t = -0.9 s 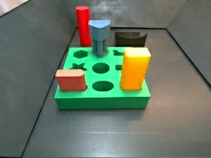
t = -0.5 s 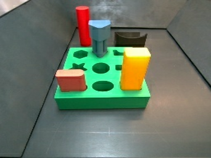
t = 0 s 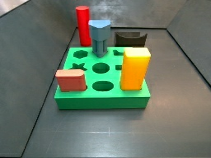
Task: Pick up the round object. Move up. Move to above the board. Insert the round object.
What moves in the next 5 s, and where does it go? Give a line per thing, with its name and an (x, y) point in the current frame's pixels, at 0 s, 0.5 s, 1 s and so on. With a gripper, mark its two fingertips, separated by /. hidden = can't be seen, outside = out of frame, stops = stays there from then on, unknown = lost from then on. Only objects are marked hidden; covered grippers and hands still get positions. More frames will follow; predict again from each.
red cylinder: (84, 26) (84, 26) (85, 26) (85, 26) (85, 26) (86, 22) (83, 10) (80, 0) (80, 0) (85, 0) (96, 0)
gripper: (100, 0)/(79, 1) (96, 11)/(75, 12) (95, 18)/(75, 19) (90, 19)/(81, 19) (90, 19)/(81, 19) (91, 14)/(82, 14) outside outside outside outside outside

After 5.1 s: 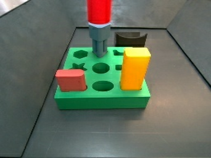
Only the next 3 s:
red cylinder: (99, 0) (102, 8) (100, 25) (97, 36) (98, 43) (99, 48) (100, 53)
gripper: outside outside (109, 12)/(93, 12) (106, 27)/(91, 27) (105, 32)/(90, 31) (110, 37)/(95, 36) (109, 46)/(95, 45)

